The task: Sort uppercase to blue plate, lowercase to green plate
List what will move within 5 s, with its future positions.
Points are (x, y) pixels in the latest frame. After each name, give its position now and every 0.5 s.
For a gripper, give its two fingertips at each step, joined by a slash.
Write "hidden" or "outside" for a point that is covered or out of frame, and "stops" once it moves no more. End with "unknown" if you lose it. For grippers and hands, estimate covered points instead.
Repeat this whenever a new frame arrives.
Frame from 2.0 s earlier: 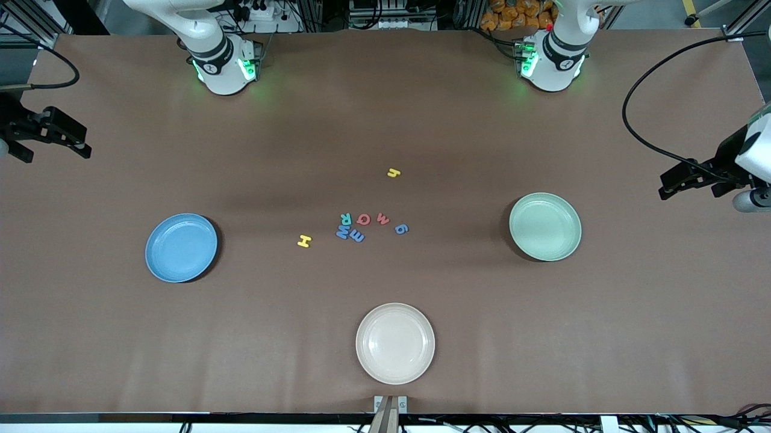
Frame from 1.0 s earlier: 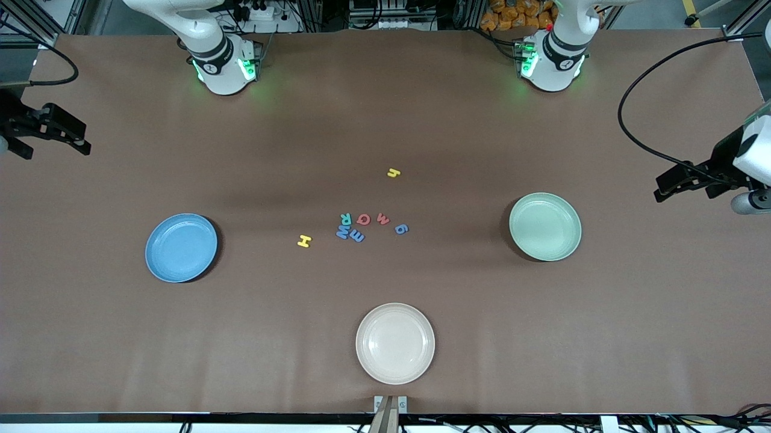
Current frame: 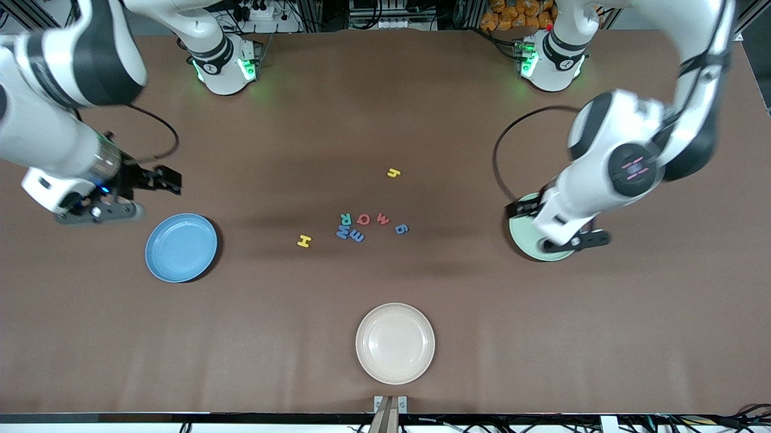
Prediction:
robot's left gripper: (515, 214)/(553, 208) (453, 242)/(483, 226) (411, 237)/(436, 216) (372, 211)/(395, 190) (387, 191)/(408, 170) (387, 180)/(404, 161) (390, 181)/(405, 164) (389, 178)/(402, 163) (386, 177)/(398, 163) (386, 179)/(395, 168) (387, 177)/(393, 171)
robot's right gripper: (134, 195)/(177, 190) (181, 222)/(218, 222) (216, 232)/(251, 236) (224, 240)/(257, 247) (222, 248)/(253, 255) (225, 249)/(256, 256) (248, 247)/(278, 257) (274, 245)/(303, 255) (282, 243)/(311, 252) (285, 242)/(314, 250) (289, 240)/(317, 248)

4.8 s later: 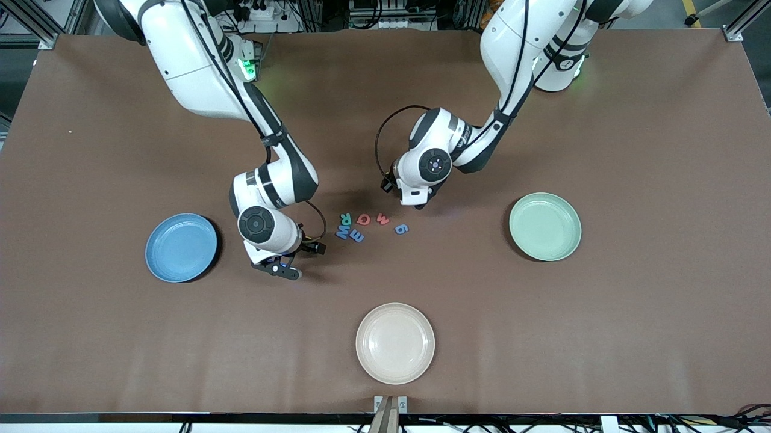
yellow lowercase h: hidden hidden (424, 180) hidden hidden hidden hidden hidden (542, 215) stops
robot's left gripper: (387, 177)/(393, 171) (387, 177)/(392, 171) (401, 178)/(407, 172) (459, 188)/(467, 183) (511, 179)/(520, 176) (540, 198)/(549, 195) (533, 214)/(553, 207) (496, 212)/(516, 200) (447, 225)/(462, 209) (417, 244)/(428, 225) (402, 240)/(416, 224)
robot's right gripper: (289, 240)/(317, 248) (287, 239)/(316, 247) (286, 237)/(315, 246) (286, 237)/(315, 246) (300, 240)/(310, 243) (294, 242)/(304, 245) (228, 249)/(240, 251) (165, 250)/(177, 251) (152, 248)/(180, 250) stops

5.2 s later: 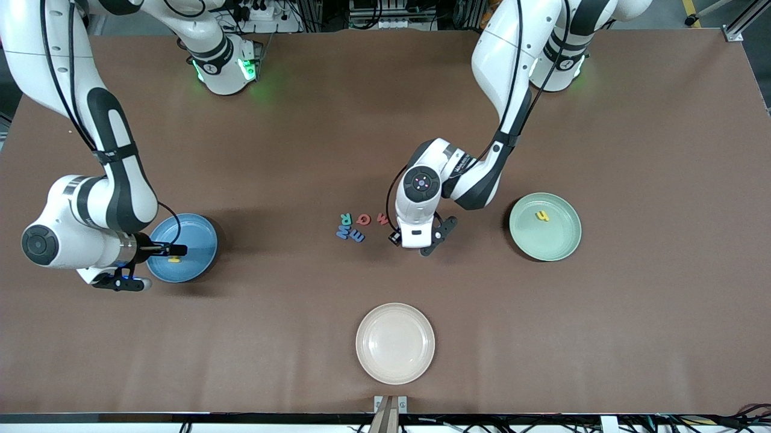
robot's left gripper: (400, 240)/(414, 224) (394, 240)/(409, 225) (394, 238)/(408, 224) (396, 236)/(404, 228) (414, 236)/(422, 227) (461, 213)/(471, 206) (508, 211)/(520, 206) (520, 210)/(535, 204) (492, 208)/(521, 197) (455, 217)/(477, 201) (427, 243)/(439, 219)
robot's right gripper: (154, 248)/(185, 250) (156, 248)/(187, 250) (156, 248)/(187, 250) (157, 248)/(187, 250) (176, 250)/(207, 251) (228, 248)/(260, 251) (295, 223)/(327, 228) (316, 213)/(347, 219) (325, 208)/(354, 212) (328, 212)/(358, 214) (334, 209)/(362, 218)

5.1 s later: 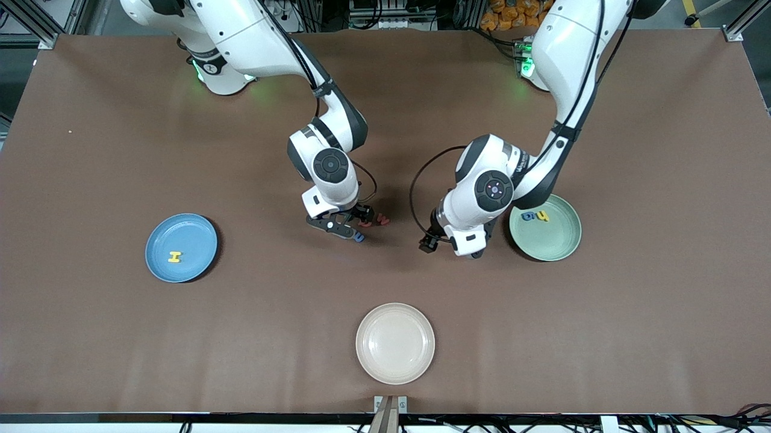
robot's left gripper: (423, 243)/(434, 219) (411, 242)/(417, 220) (399, 238)/(406, 216) (387, 239)/(393, 218) (382, 239)/(388, 219) (375, 234)/(381, 215) (374, 231)/(380, 213) (375, 230)/(381, 213) (376, 223)/(383, 209) (378, 218)/(382, 210) (384, 212)/(388, 205)
robot's right gripper: (334, 208)/(362, 218) (331, 210)/(358, 221) (341, 214)/(352, 219) (347, 214)/(350, 215) (274, 233)/(277, 234) (199, 247)/(203, 247) (179, 247)/(185, 247) (168, 245)/(195, 247) (172, 245)/(205, 247) (184, 244)/(217, 247) (194, 242)/(227, 246)

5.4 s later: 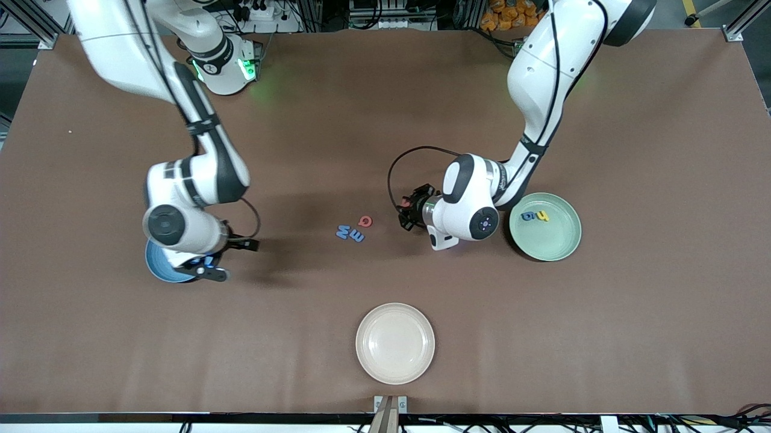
red lowercase w: (406, 204) (458, 205) (495, 200) hidden hidden hidden hidden hidden hidden hidden hidden
robot's left gripper: (399, 208)/(403, 200) (452, 208)/(458, 201) (499, 194)/(506, 188) (530, 205)/(538, 200) (540, 228)/(550, 223) (526, 239)/(553, 224) (472, 227)/(495, 205) (451, 223)/(469, 196) (450, 226)/(464, 197) stops
robot's right gripper: (217, 238)/(249, 245) (282, 232)/(312, 242) (313, 226)/(342, 237) (327, 225)/(355, 236) stops

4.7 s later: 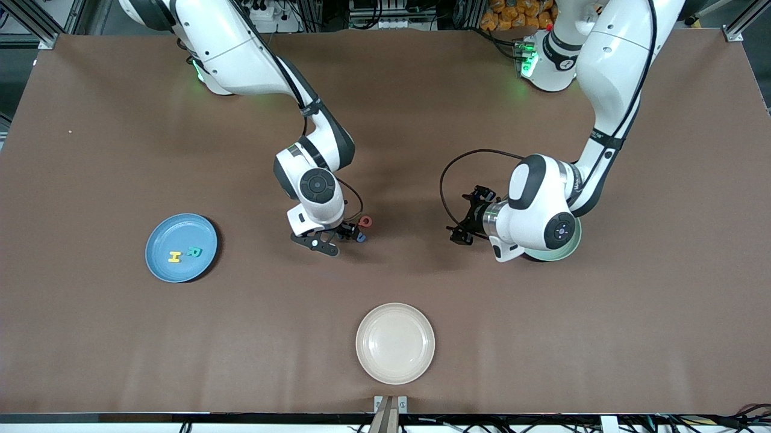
robot's left gripper: (449, 228)/(463, 199) (448, 228)/(461, 199) (446, 229)/(460, 200) (446, 229)/(460, 200) (446, 229)/(460, 200) (446, 232)/(459, 202) (446, 233)/(459, 203) (437, 231)/(449, 202) (408, 238)/(422, 209) (395, 262)/(420, 241) (377, 258)/(408, 246)
robot's right gripper: (319, 225)/(347, 235) (323, 225)/(351, 237) (328, 224)/(353, 240) (323, 226)/(343, 247) (326, 222)/(345, 244) (329, 221)/(348, 242) (334, 223)/(344, 235) (329, 223)/(336, 230) (263, 234)/(273, 240) (205, 244)/(216, 249) (178, 242)/(190, 246)

